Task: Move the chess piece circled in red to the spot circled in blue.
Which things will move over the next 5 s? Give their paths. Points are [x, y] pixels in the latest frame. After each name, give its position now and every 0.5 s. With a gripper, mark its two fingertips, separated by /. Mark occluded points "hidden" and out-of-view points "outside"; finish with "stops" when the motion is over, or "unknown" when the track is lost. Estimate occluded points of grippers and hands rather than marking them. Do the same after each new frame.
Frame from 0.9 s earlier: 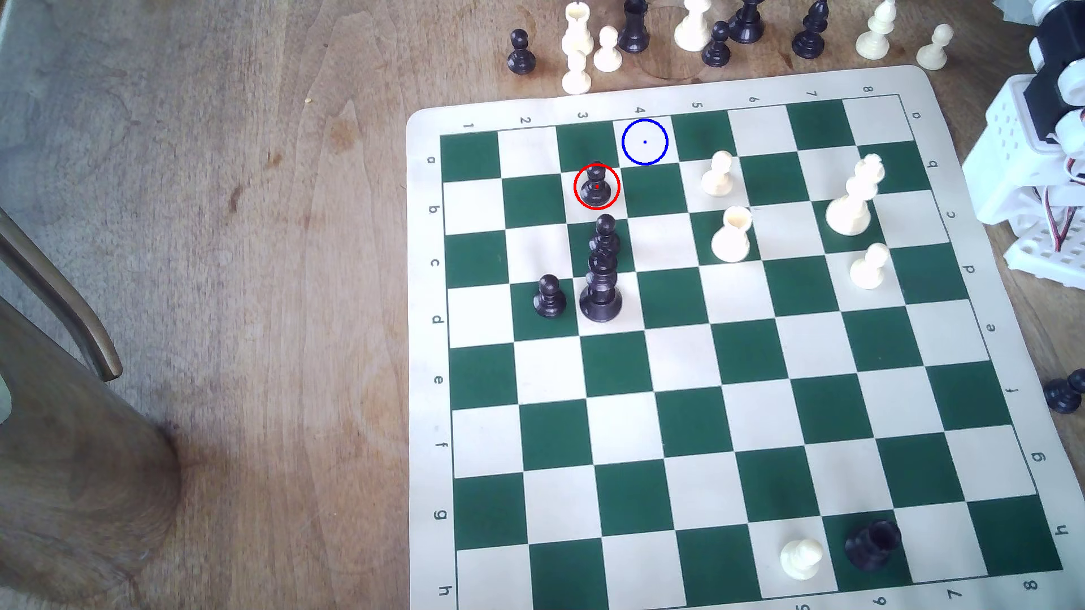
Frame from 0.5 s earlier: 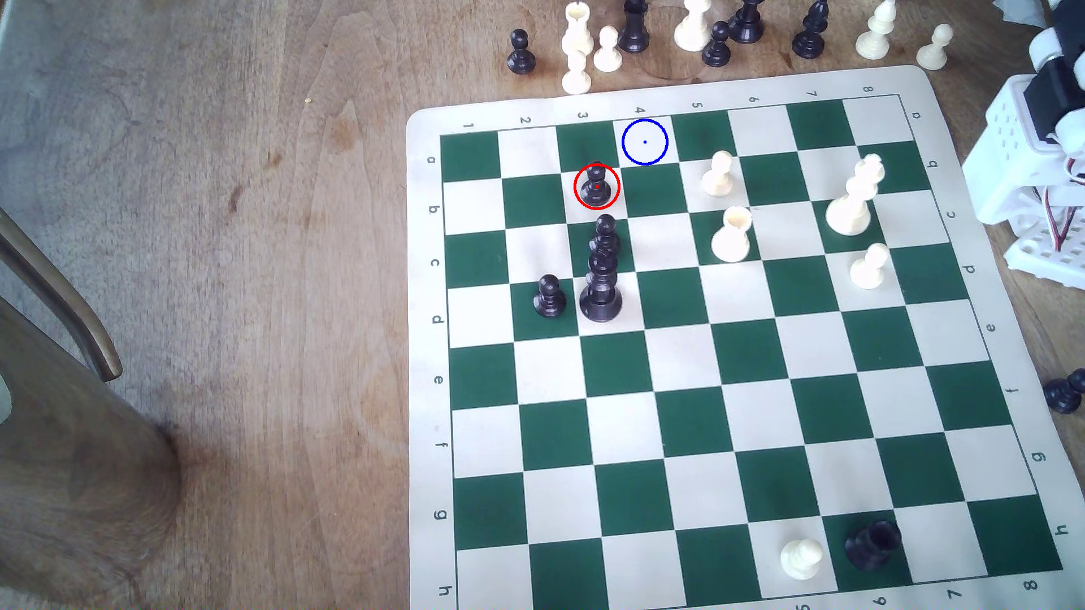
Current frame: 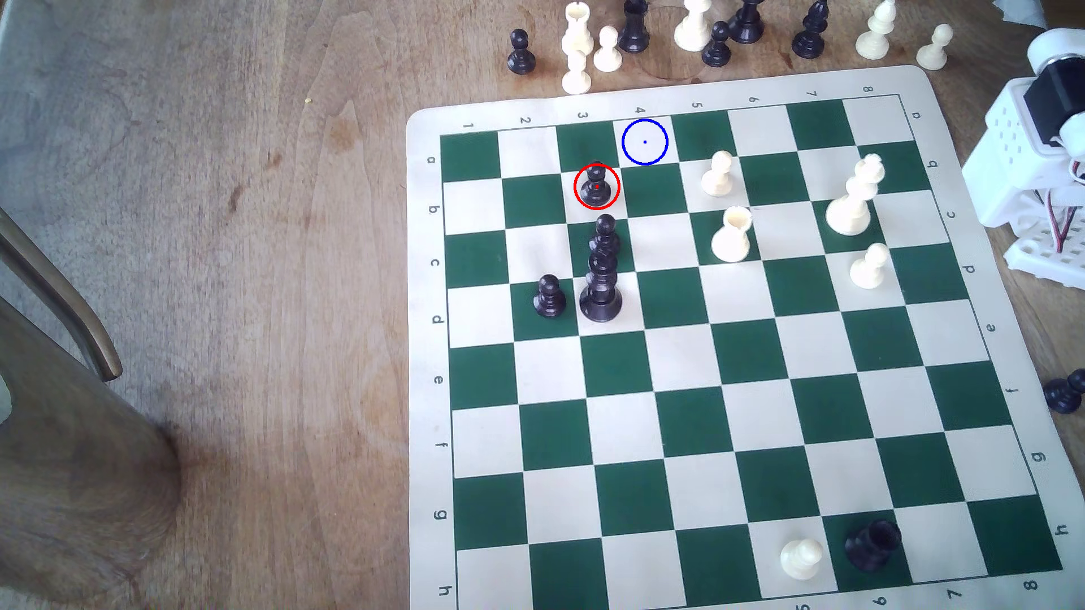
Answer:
gripper: outside outside [696, 97]/[696, 97] [625, 157]/[624, 139] [613, 160]/[613, 133] [607, 177]/[608, 164] [601, 182]/[604, 157] [601, 191]/[604, 170] [586, 193]/[590, 171] [583, 202]/[585, 180] [584, 203]/[585, 195]

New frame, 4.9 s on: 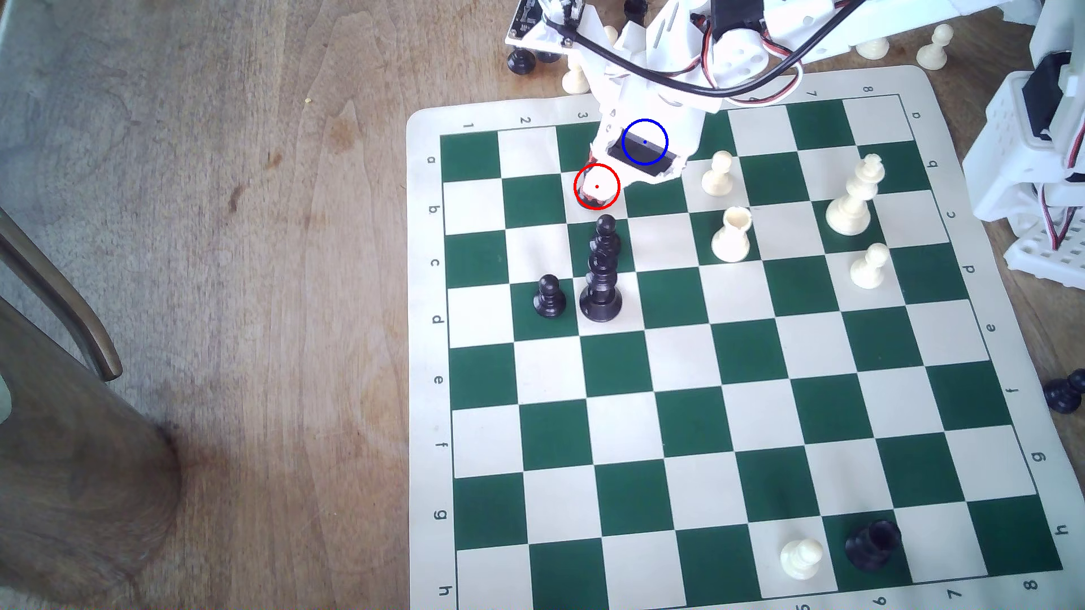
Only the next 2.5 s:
black chess pawn: [593, 188] [593, 180] [610, 83] [654, 88] [651, 113] [648, 132]
gripper: [583, 202]/[584, 193] [584, 194]/[586, 186] [605, 96]/[606, 87] [645, 94]/[647, 86] [635, 127]/[637, 120] [635, 142]/[637, 134]

